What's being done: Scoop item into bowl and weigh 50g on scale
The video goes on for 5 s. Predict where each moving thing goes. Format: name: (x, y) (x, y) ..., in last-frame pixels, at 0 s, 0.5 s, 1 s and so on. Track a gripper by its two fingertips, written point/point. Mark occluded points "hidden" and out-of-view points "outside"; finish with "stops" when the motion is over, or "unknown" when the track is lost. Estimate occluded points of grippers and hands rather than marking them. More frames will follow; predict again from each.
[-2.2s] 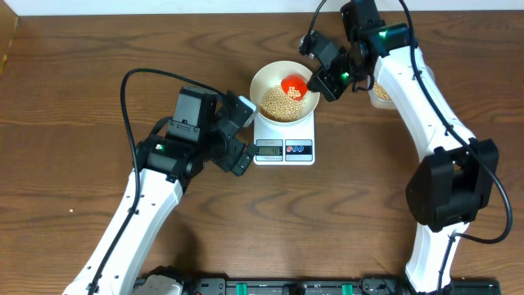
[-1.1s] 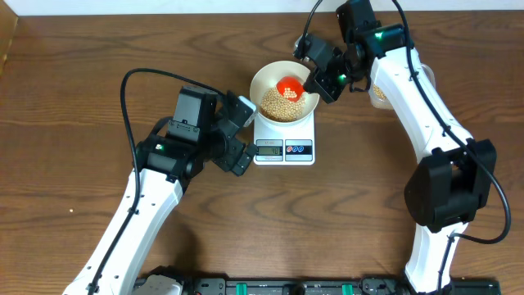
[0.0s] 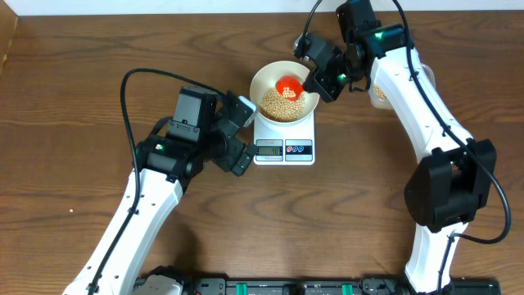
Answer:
red measuring scoop: (296, 88) (294, 89) (293, 90) (293, 90) (295, 86) (299, 80) (300, 75) (310, 60) (338, 40) (382, 30) (416, 35)
robot's right gripper: (306, 87)/(306, 87) (305, 89)/(305, 89) (302, 90)/(302, 90) (303, 90)/(303, 90) (308, 84)/(308, 84) (316, 79)/(316, 79) (318, 76)/(318, 76) (321, 66)/(321, 66) (361, 42)/(361, 42) (407, 31)/(407, 31) (442, 42)/(442, 42)

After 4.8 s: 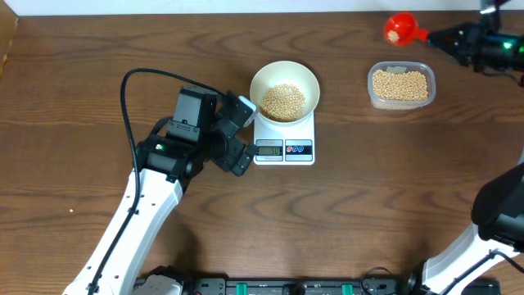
red measuring scoop: (409, 30) (427, 43) (431, 60) (420, 72) (409, 80) hidden hidden (418, 74) (412, 78) (413, 86) (415, 94)
robot's right gripper: (431, 39)/(431, 39) (450, 48)/(450, 48) (449, 64)/(449, 64) (427, 74)/(427, 74) (409, 78)/(409, 78) (405, 75)/(405, 75) (413, 75)/(413, 75) (417, 74)/(417, 74) (419, 75)/(419, 75) (417, 82)/(421, 87) (415, 88)/(431, 108)

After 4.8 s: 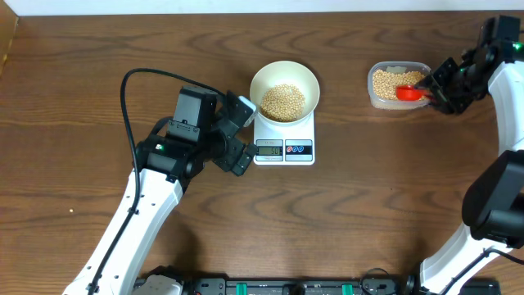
robot's right gripper: (417, 87)/(429, 103) (413, 94)/(431, 116) (410, 96)/(433, 120) (411, 91)/(439, 113) (410, 84)/(444, 102) (421, 79)/(466, 100) (424, 84)/(472, 106) (424, 85)/(472, 108) (422, 99)/(471, 121) (430, 91)/(483, 110) (450, 70)/(511, 80)

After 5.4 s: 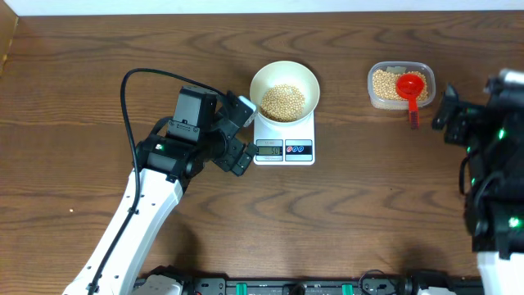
robot's left gripper: (226, 122)/(256, 148) (226, 122)/(256, 148) (226, 122)/(256, 148) (226, 122)/(256, 148) (226, 122)/(256, 148) (226, 122)/(256, 148) (226, 122)/(256, 148) (226, 122)/(256, 148) (226, 122)/(256, 148) (226, 122)/(256, 148) (206, 110)/(242, 135)
robot's right gripper: (447, 88)/(505, 97) (436, 130)/(490, 140) (420, 151)/(470, 158) (410, 160)/(457, 165) stops

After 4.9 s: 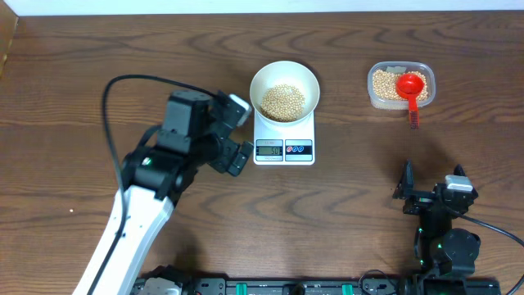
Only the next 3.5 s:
robot's left gripper: (217, 118)/(250, 144) (151, 117)/(196, 127) (136, 152)/(181, 154) (133, 168)/(177, 165) stops

